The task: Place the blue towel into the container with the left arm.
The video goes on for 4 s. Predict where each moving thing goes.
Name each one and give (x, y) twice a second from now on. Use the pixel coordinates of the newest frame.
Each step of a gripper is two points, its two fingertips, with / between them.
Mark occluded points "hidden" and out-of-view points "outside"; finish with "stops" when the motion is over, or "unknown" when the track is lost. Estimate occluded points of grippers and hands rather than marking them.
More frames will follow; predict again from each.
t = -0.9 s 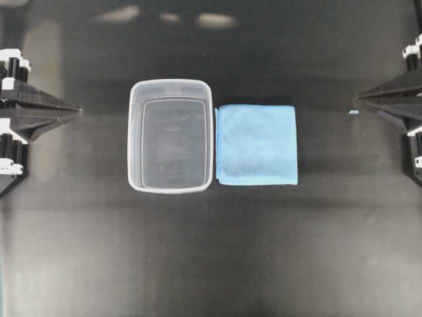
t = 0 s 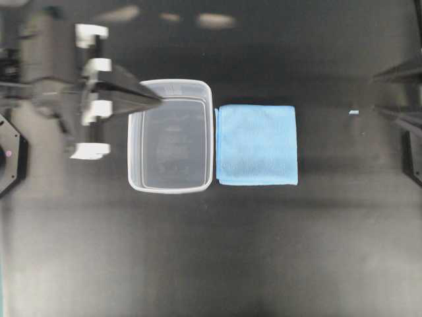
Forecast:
blue towel: (256, 145) (256, 145) (256, 145) (256, 146) (251, 147) (223, 137) (195, 127) (181, 123) (176, 132)
left gripper: (162, 100)/(162, 102) (225, 83)/(225, 123) (263, 96)/(263, 143) (264, 118)/(264, 153) (255, 135)/(255, 141) (220, 122)/(220, 128) (186, 110)/(186, 116) (173, 106)/(173, 112) (172, 94)/(170, 129)
right gripper: (372, 79)/(373, 108) (378, 73)/(379, 113) (383, 70)/(385, 114) stops

